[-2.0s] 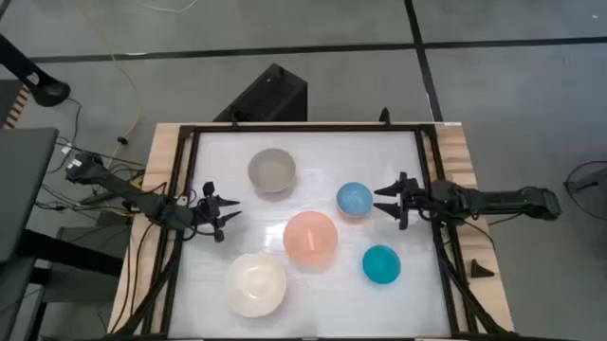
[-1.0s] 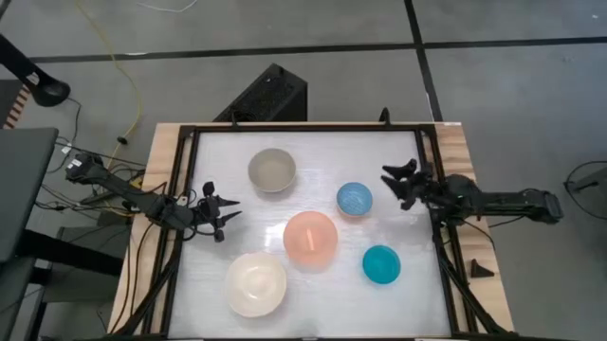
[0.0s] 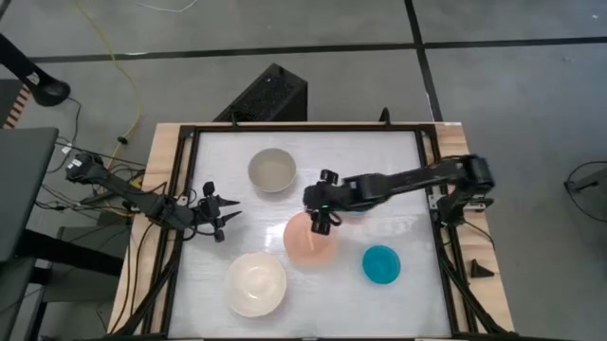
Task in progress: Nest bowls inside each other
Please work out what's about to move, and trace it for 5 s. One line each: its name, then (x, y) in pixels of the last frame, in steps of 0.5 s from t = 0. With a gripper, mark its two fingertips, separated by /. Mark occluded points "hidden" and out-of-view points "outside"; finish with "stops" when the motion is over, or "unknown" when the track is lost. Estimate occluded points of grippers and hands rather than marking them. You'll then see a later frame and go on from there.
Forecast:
peach bowl: (310, 239) (310, 241) (309, 243) (293, 256) (265, 277) (252, 284) stops
right gripper: (309, 194)/(305, 211) (311, 202)/(309, 214) (313, 210)/(312, 216) (296, 224)/(295, 228) (267, 243)/(265, 246) (251, 252)/(249, 255) (261, 252)/(259, 258) (259, 248)/(254, 260) (245, 249)/(239, 261) (231, 252)/(230, 260) (233, 251)/(234, 260)

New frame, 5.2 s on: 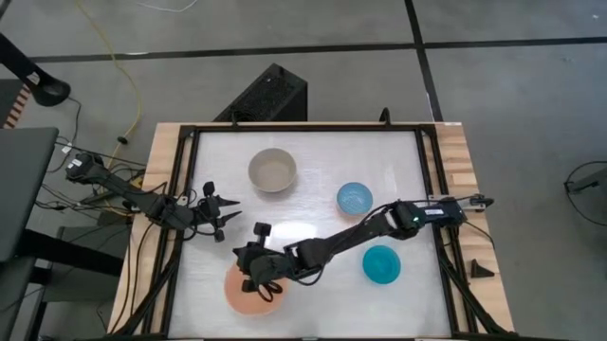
grey bowl: (272, 170) (272, 170) (272, 170) (272, 170) (272, 170) (272, 170) (272, 170) (272, 170) (270, 167) (260, 233) (250, 295)
right gripper: (233, 250)/(236, 260) (255, 302)/(256, 314) (261, 305)/(268, 323) (264, 307)/(270, 323) (259, 265)/(261, 281) (268, 186)/(268, 203) (274, 174)/(274, 191) (274, 184)/(274, 190) (270, 185)/(270, 189) (264, 255)/(265, 259) (257, 322)/(259, 325)

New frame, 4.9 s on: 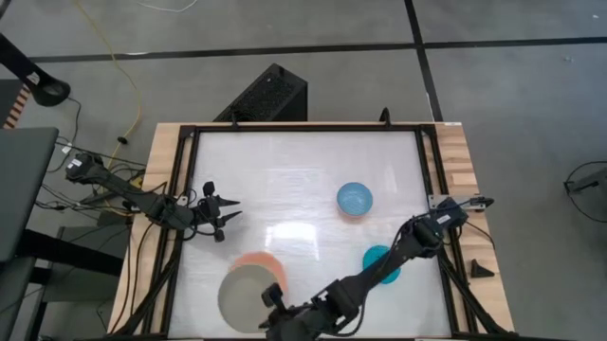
grey bowl: (250, 298) (247, 281) (250, 282) stops
right gripper: (258, 326)/(260, 329) (252, 307)/(254, 310) (258, 307)/(260, 310) (260, 302)/(263, 307) (258, 299)/(265, 313) (257, 294)/(264, 311) (257, 283)/(262, 300) (253, 284)/(255, 296) (259, 268)/(262, 281) (311, 236)/(314, 253) (352, 210)/(351, 228)

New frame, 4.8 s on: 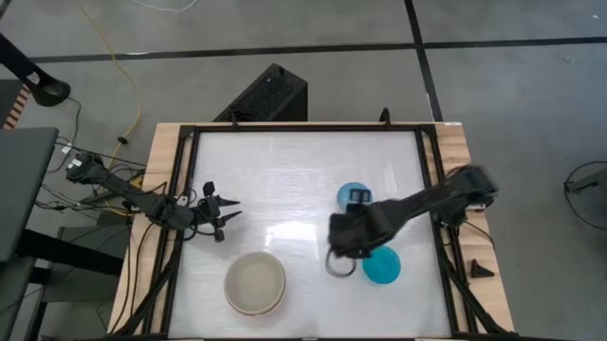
light blue bowl: (355, 200) (355, 200) (347, 202) (339, 204) (296, 259) (263, 273) (256, 275) (253, 279) stops
right gripper: (347, 217)/(347, 234) (358, 201)/(356, 218) (349, 208)/(347, 219) (340, 214)/(339, 220) (298, 277)/(299, 281) (266, 291)/(268, 294) (260, 291)/(262, 295) (260, 289)/(265, 299) (268, 281)/(275, 296) (293, 272)/(299, 288) (348, 264)/(357, 276)

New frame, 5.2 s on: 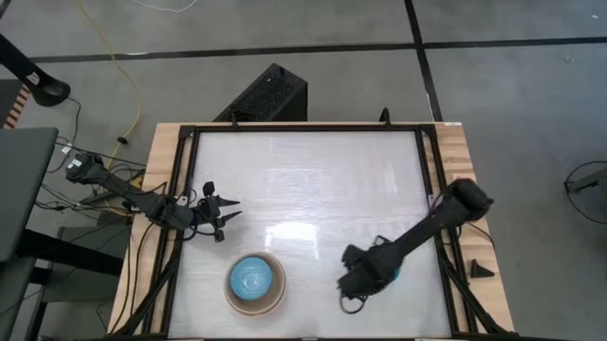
teal bowl: (381, 264) (381, 266) (380, 278) (380, 280) (384, 280) (352, 271) (304, 270) (260, 279) (253, 276) stops
right gripper: (367, 260)/(381, 269) (370, 262)/(384, 270) (367, 260)/(381, 268) (368, 263)/(382, 272) (369, 271)/(377, 276) (344, 277)/(346, 281) (305, 283)/(307, 286) (271, 289)/(273, 293) (265, 287)/(267, 291) (269, 283)/(271, 287) (267, 277)/(274, 291)

